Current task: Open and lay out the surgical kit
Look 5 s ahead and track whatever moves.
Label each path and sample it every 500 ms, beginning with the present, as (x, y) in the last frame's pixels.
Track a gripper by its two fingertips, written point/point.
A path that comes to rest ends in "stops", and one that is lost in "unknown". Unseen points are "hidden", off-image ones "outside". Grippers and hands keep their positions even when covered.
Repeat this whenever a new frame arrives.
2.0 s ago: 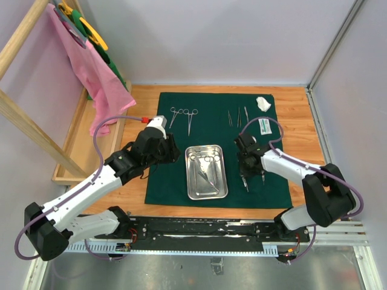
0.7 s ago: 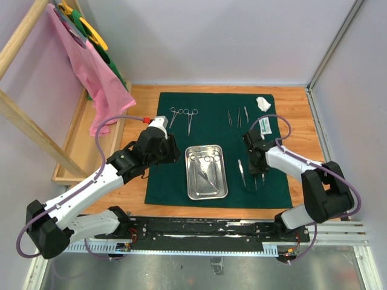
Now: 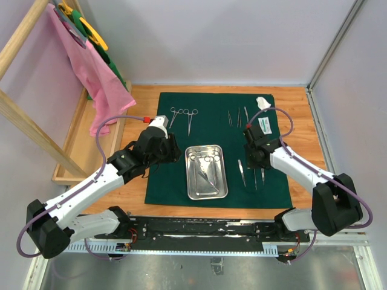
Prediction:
flat steel scalpel handle: (208, 181) (208, 181) (208, 181) (208, 181) (208, 181) (208, 183) (209, 185) hidden hidden (238, 169) (237, 170)
right gripper: (249, 168)/(256, 169) (252, 172)/(257, 172) (246, 174)/(252, 174) (224, 179)/(230, 177) (207, 183)/(212, 180) (205, 187)/(210, 184) (210, 191)/(214, 188) (215, 194)/(218, 192) (227, 182)/(230, 182) (236, 179)/(240, 179) (236, 182)/(240, 182)

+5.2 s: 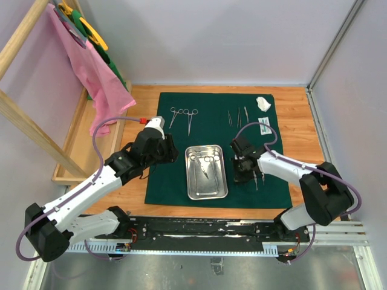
steel tray: (206, 172) (206, 172) (206, 172) (206, 172) (205, 172) (199, 173) (190, 173) stops
small steel scissors: (200, 166) (200, 166) (200, 166) (200, 166) (199, 166) (193, 166) (184, 167) (184, 167) hidden hidden hidden
long ring-handled forceps: (214, 172) (214, 172) (214, 172) (214, 172) (213, 172) (208, 172) (199, 172) stops
left gripper: (178, 153)/(175, 161) (180, 155)/(177, 162) (193, 160)/(188, 164) (195, 165)/(191, 169) (198, 168)/(194, 173) (188, 173)/(181, 175) (180, 169)/(172, 172) (171, 143)/(167, 154) (154, 143)/(149, 158) (151, 145)/(146, 160) (151, 145)/(146, 161)
right gripper: (235, 182)/(239, 182) (234, 181)/(240, 181) (228, 185)/(232, 188) (226, 186)/(230, 190) (229, 177)/(235, 181) (229, 178)/(235, 180) (212, 180)/(219, 180) (193, 176)/(199, 174) (190, 178)/(196, 175) (187, 178)/(193, 175) (188, 177)/(192, 175)

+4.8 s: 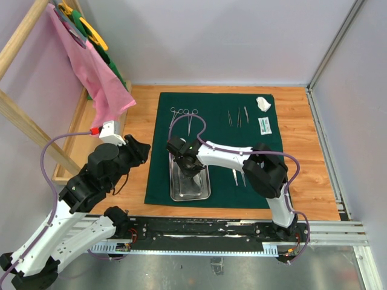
small steel scissors: hidden (184, 167) (187, 166) (193, 164) (200, 167) (209, 163) (217, 156) (217, 148) (215, 141) (213, 134) (213, 134)
left gripper: (151, 145)/(146, 161) (151, 146)/(146, 161) (151, 146)/(146, 161) (152, 146)/(147, 160) (163, 150)/(159, 161) (184, 167)/(179, 172) (187, 164)/(182, 170) (184, 163)/(179, 169) (179, 162)/(174, 169) (175, 162)/(171, 169) (175, 162)/(171, 169)
right gripper: (187, 177)/(192, 175) (189, 178)/(193, 176) (192, 175)/(196, 173) (198, 171)/(201, 169) (208, 172)/(211, 171) (216, 173)/(219, 172) (220, 153)/(224, 153) (223, 144)/(227, 145) (226, 139)/(231, 141) (226, 134)/(232, 136) (211, 126)/(216, 128)

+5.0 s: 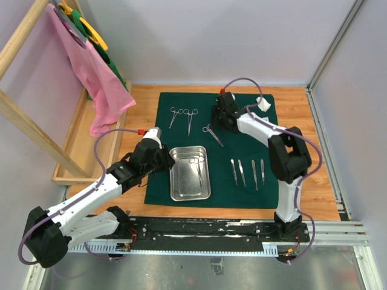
small steel scissors: (213, 134) (213, 134) (212, 134) (206, 127) (203, 121) stops
left gripper: (175, 162)/(171, 169) (174, 162)/(169, 169) (174, 161)/(169, 169) (173, 159)/(168, 166) (172, 158)/(167, 166) (171, 155)/(166, 163) (170, 152)/(165, 160) (168, 150)/(163, 160) (166, 150)/(161, 161) (166, 153)/(161, 163) (166, 157)/(160, 166)
right gripper: (210, 126)/(216, 128) (212, 134)/(218, 133) (212, 135)/(216, 134) (205, 127)/(209, 126) (202, 122)/(206, 122) (201, 118)/(207, 120) (198, 115)/(206, 119) (199, 158)/(206, 158) (190, 172)/(201, 172) (190, 179)/(198, 176) (194, 180)/(201, 176)

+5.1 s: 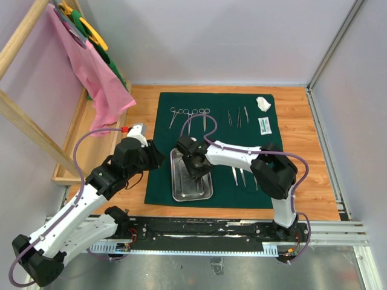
left gripper: (166, 157)/(160, 167) (168, 156)/(163, 165) (168, 156)/(163, 164) (170, 156)/(165, 164) (175, 155)/(170, 162) (189, 153)/(184, 157) stops
right gripper: (195, 180)/(201, 176) (196, 175)/(202, 172) (198, 168)/(202, 166) (200, 170)/(205, 168) (203, 177)/(209, 173) (208, 178)/(214, 176) (207, 177)/(213, 175) stops

